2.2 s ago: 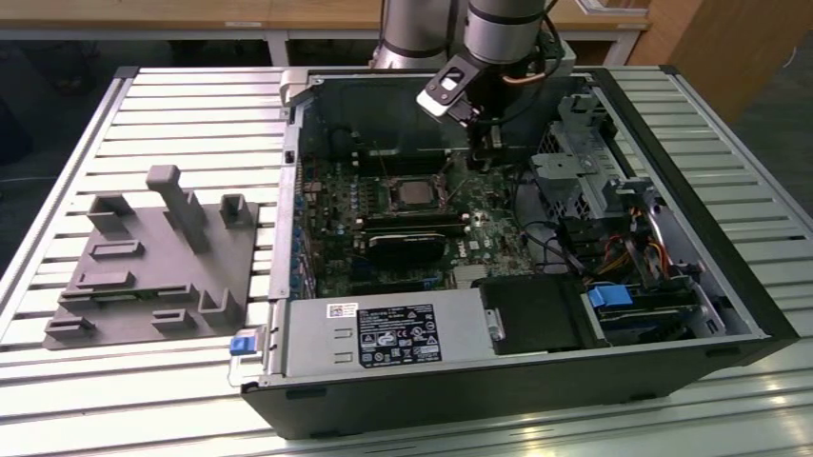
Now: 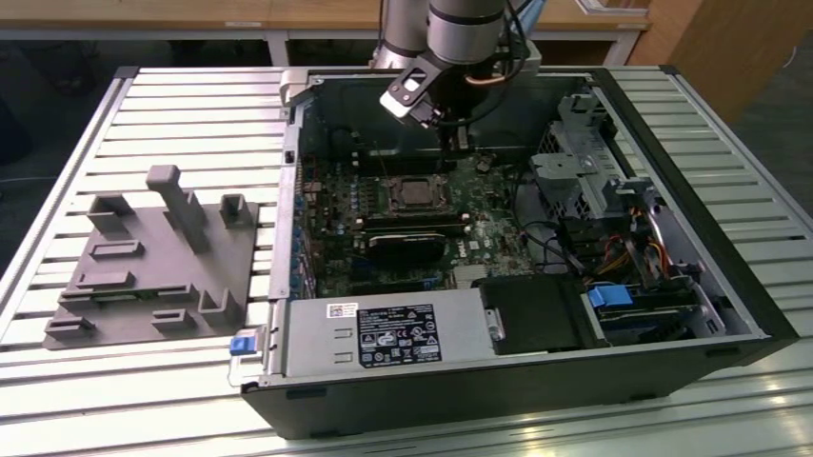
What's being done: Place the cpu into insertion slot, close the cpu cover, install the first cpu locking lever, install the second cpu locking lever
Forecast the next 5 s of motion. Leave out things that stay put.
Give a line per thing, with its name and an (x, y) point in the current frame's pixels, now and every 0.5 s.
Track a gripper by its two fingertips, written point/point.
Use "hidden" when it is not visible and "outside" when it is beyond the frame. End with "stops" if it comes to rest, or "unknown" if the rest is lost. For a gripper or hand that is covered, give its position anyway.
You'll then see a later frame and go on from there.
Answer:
gripper: (455, 191)/(454, 190) (449, 192)/(449, 192) (445, 193)/(445, 192) (438, 193)/(438, 193) (434, 194)/(434, 193) (430, 194)/(430, 194) (429, 194)/(429, 194) (428, 194)/(428, 194) (428, 194)/(428, 194) (428, 194)/(428, 193) (429, 187)/(429, 187)

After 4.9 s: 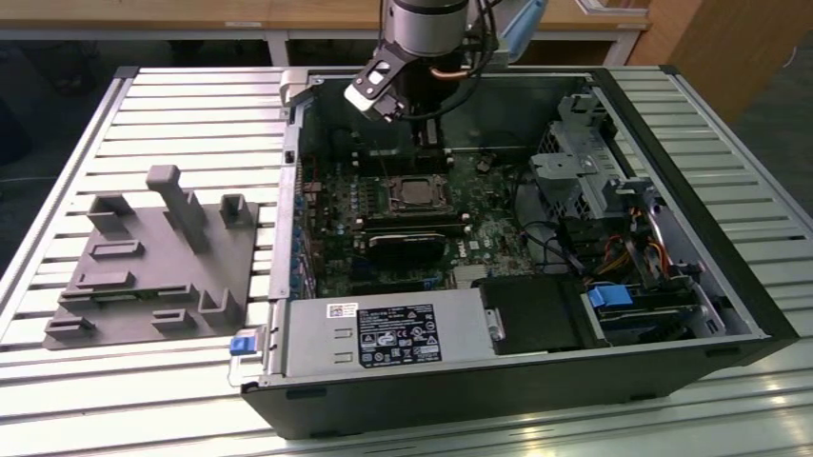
gripper: (429, 189)/(429, 189) (429, 178)/(429, 178) (429, 174)/(429, 174) stops

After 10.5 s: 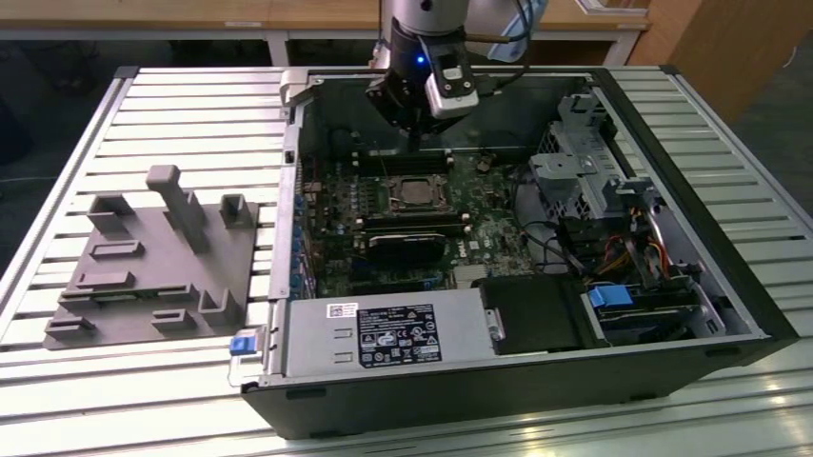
gripper: (420, 174)/(419, 174) (420, 174)/(419, 174) (420, 174)/(419, 174) (419, 174)/(418, 174) (418, 174)/(418, 174) (417, 175)/(417, 175) (409, 176)/(408, 176) (397, 177)/(397, 177) (391, 178)/(391, 178) (384, 180)/(384, 180) (380, 181)/(380, 181)

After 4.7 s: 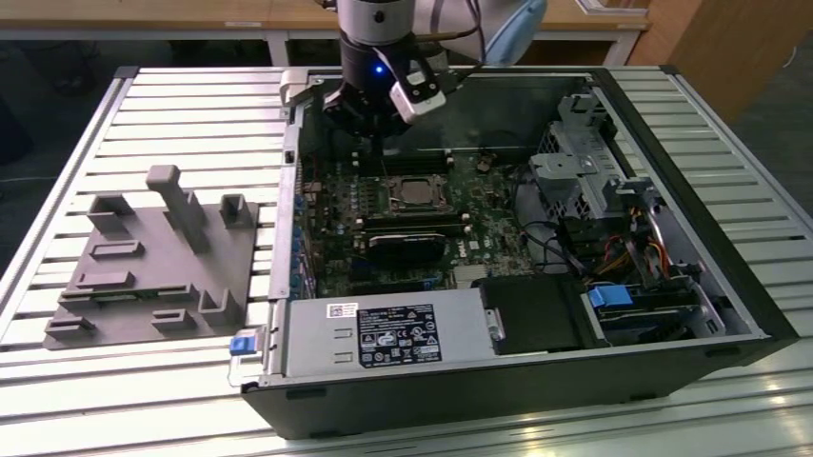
metal cpu locking lever: (384, 165) (384, 165) (384, 165) (384, 165) (384, 165) (384, 165) (387, 164) (397, 165) (409, 168) stops
gripper: (383, 180)/(382, 180) (379, 181)/(378, 181) (377, 181)/(376, 181) (375, 178)/(375, 178) (374, 177)/(374, 177) (375, 175)/(375, 175) (384, 174)/(383, 174) (396, 173)/(396, 173) stops

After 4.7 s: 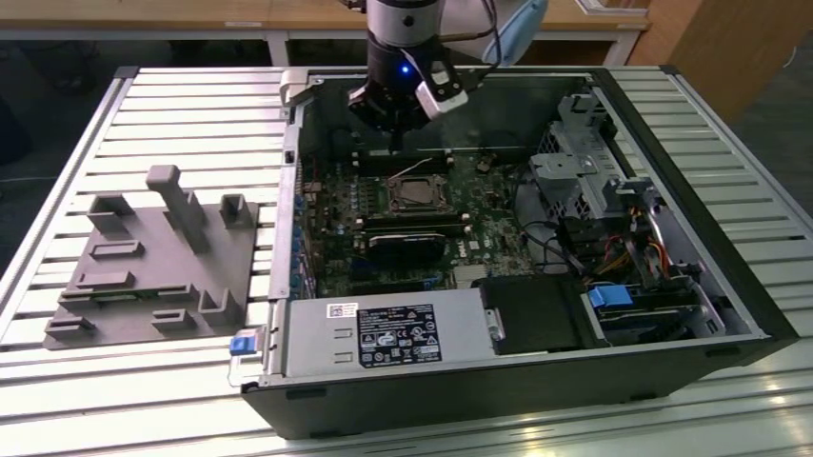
gripper: (401, 170)/(401, 170) (402, 171)/(402, 171) (406, 174)/(406, 174) (411, 176)/(411, 176) (414, 179)/(414, 179) (415, 181)/(415, 181) (417, 182)/(417, 182) (419, 182)/(418, 182) (420, 182)/(420, 182) stops

